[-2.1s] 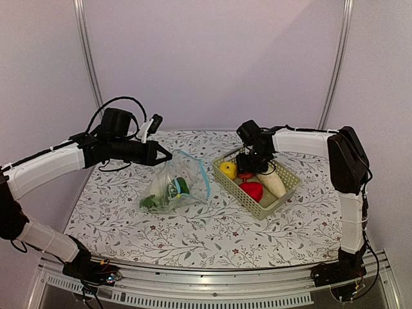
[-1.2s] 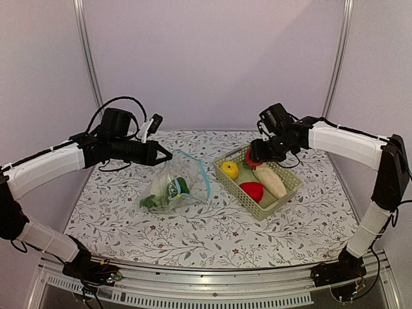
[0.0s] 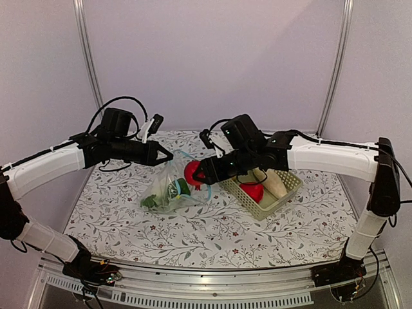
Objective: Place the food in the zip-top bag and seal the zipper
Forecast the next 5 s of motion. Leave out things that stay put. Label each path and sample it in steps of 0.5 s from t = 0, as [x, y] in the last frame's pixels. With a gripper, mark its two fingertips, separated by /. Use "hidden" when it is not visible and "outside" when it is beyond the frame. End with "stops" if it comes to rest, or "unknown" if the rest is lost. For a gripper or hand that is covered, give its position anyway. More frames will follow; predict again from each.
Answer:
red apple: [194, 173] [184, 174] [173, 179] [167, 183] [167, 182] [166, 182] [164, 181] [162, 182] [158, 185] stops
green grapes: [153, 202] [154, 202] [155, 199] [155, 196] [155, 196] [156, 196] stops
robot's right gripper: [193, 178]/[206, 174] [184, 177]/[196, 173] [169, 187]/[181, 183] [165, 189]/[180, 185] [168, 188]/[186, 184] [169, 176]/[181, 174] [164, 182]/[172, 181] [162, 184]/[177, 182] [187, 166]/[208, 160] [237, 168]/[260, 167] [246, 184]/[267, 184]

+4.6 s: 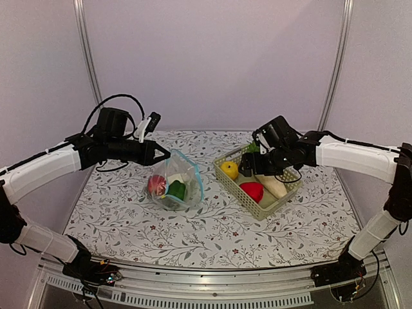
red apple: [157, 185] [157, 185] [157, 185] [157, 185] [157, 186] [157, 186] [159, 188] [161, 189] [163, 191] [162, 196] [160, 191]
red bell pepper: [251, 192] [251, 192] [252, 192] [252, 192] [254, 189] [256, 177] [225, 175] [196, 182] [191, 180] [187, 174] [180, 176]
green grapes: [159, 195] [159, 195] [159, 195] [159, 195] [159, 195] [159, 195] [160, 197] [161, 199] [163, 200] [162, 206] [160, 200]
robot's right gripper: [239, 170]/[261, 170] [247, 185]/[268, 185] [245, 190]/[265, 190] [245, 192]/[261, 190] [247, 188]/[264, 187] [253, 173]/[270, 172] [226, 167]/[243, 166] [188, 182]/[205, 180] [185, 177]/[203, 178] [180, 172]/[198, 172] [172, 172]/[190, 172]

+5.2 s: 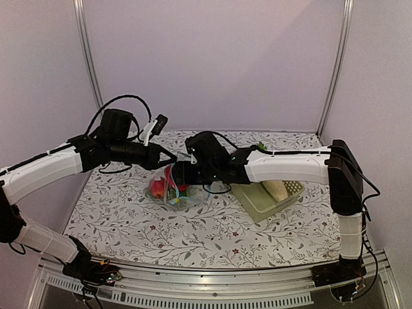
clear zip-top bag with blue zipper: [177, 185] [177, 185] [180, 185] [180, 185] [179, 179] [181, 166] [188, 170] [195, 174] [190, 174] [183, 173] [199, 178]
red apple: [158, 188] [159, 189] [160, 189] [160, 189] [162, 186] [166, 177] hidden hidden hidden [156, 193] [181, 196]
red bell pepper: [178, 178] [185, 186] [193, 190] [194, 189] [190, 185] [181, 176] [179, 181] [176, 185] [178, 176] [180, 164] [215, 174]
green bell pepper: [177, 192] [176, 192] [178, 192] [178, 192] [176, 188] [176, 182] [187, 187] [197, 191] [190, 189] [180, 186] [198, 188]
green grapes: [159, 196] [159, 197] [160, 198] [160, 198] [165, 195] [180, 190] [200, 189] [218, 187] [202, 192] [178, 199] [199, 204]
robot's left gripper: [176, 159]/[176, 159] [175, 159]/[175, 159] [174, 158]/[174, 158] [174, 158]/[174, 158] [174, 158]/[174, 158] [164, 138]/[165, 138] [154, 167]/[168, 173] [151, 195]/[162, 200] [158, 193]/[163, 195] [164, 170]/[164, 170] [172, 168]/[173, 169]
robot's right gripper: [172, 175]/[189, 176] [174, 175]/[197, 175] [191, 171]/[213, 169] [205, 180]/[220, 180] [204, 183]/[205, 183] [194, 149]/[194, 149] [201, 161]/[201, 161] [201, 157]/[201, 157] [200, 157]/[200, 157] [204, 154]/[204, 154] [221, 158]/[221, 158]

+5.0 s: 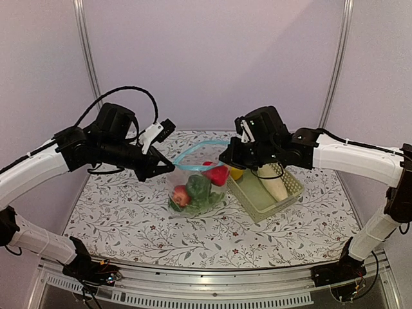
red bell pepper: [215, 173] [208, 182] [205, 186] stops
yellow fruit: [234, 170] [234, 170] [234, 170] [234, 170] [234, 170] [236, 170] [237, 170] [241, 165] [239, 154] [223, 138] [198, 148]
green bell pepper: [198, 188] [193, 195] [191, 198] stops
robot's left gripper: [173, 167]/[173, 168] [167, 173]/[167, 174] [163, 169]/[163, 170] stops
robot's right gripper: [221, 158]/[221, 158] [225, 152]/[245, 156] [248, 142]/[273, 146] [233, 157]/[256, 158] [226, 164]/[248, 164] [229, 167]/[250, 167] [229, 168]/[248, 169] [231, 168]/[247, 168] [244, 142]/[261, 143] [219, 139]/[235, 137] [191, 155]/[207, 148]

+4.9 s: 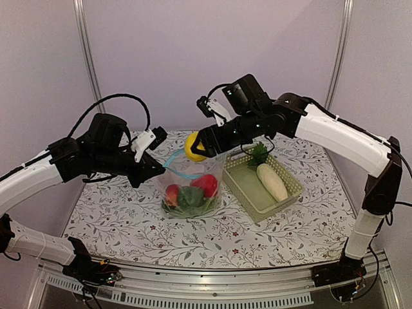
clear zip-top bag with blue zipper: [192, 181] [192, 181] [192, 181] [192, 181] [192, 181] [191, 180] [201, 171] [207, 183] [208, 189] stops
red apple: [173, 195] [173, 195] [173, 195] [173, 195] [173, 195] [172, 195] [181, 187] [188, 203] [191, 207] stops
red bell pepper: [205, 186] [205, 186] [206, 187] [206, 187] [206, 187] [205, 187] [220, 180] [226, 192] [228, 197] stops
yellow fruit: [197, 147] [205, 159] [198, 171] [195, 174] [195, 174] [194, 174] [212, 166] [212, 178] [215, 184] stops
green bell pepper: [191, 198] [191, 198] [191, 198] [191, 198] [191, 198] [189, 198] [199, 189] [205, 203] [208, 209] stops
green grapes: [192, 207] [192, 207] [192, 207] [192, 207] [192, 207] [191, 207] [203, 199] [208, 214] [207, 218] stops
robot's left gripper: [163, 169]/[163, 170] [163, 169]/[163, 170] [163, 169]/[163, 170] [162, 169]/[163, 170] [162, 169]/[163, 170] [162, 169]/[163, 170] [155, 162]/[155, 162] [167, 179]/[167, 179] [152, 178]/[167, 193] [161, 182]/[170, 191] [175, 188]/[180, 195]
robot's right gripper: [193, 151]/[208, 145] [198, 166]/[215, 157] [199, 167]/[221, 155] [203, 156]/[228, 144] [217, 148]/[236, 142] [217, 152]/[225, 151] [232, 136]/[232, 136] [237, 156]/[237, 156] [235, 157]/[235, 157] stops

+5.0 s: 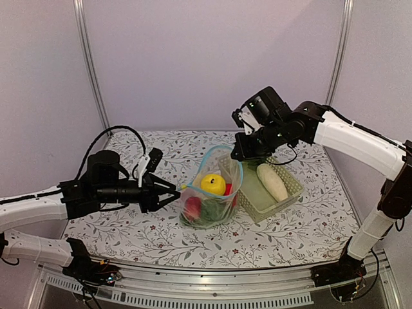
red apple: [193, 208] [194, 208] [194, 208] [187, 212] [187, 212] [187, 213] [187, 213] [187, 213] [187, 214] [186, 211] [183, 205]
red bell pepper: [227, 196] [227, 195] [227, 195] [218, 196] [218, 197] [218, 198] stops
green bell pepper: [211, 210] [212, 210] [212, 210] [209, 209] [209, 210] [209, 210] [208, 211] [207, 212] [207, 212] [206, 210] [203, 206]
green grapes: [206, 219] [206, 219] [206, 219] [197, 224] [197, 225] [197, 225] [196, 225] [196, 225] [196, 226] [196, 224] [195, 219]
robot's left gripper: [175, 188]/[180, 195] [181, 190]/[184, 195] [185, 192]/[185, 192] [183, 183]/[183, 183] [184, 184]/[184, 184] [184, 186]/[184, 186] [184, 186]/[184, 186] [183, 185]/[184, 187] [185, 184]/[185, 185] [182, 179]/[182, 179] [177, 171]/[177, 171]
robot's right gripper: [233, 156]/[233, 156] [233, 156]/[233, 156] [234, 156]/[234, 156] [227, 147]/[244, 144] [202, 161]/[209, 148] [189, 177]/[192, 166] [187, 178]/[188, 176] [187, 180]/[187, 179] [187, 179]/[187, 179] [187, 175]/[187, 175] [188, 169]/[188, 168]

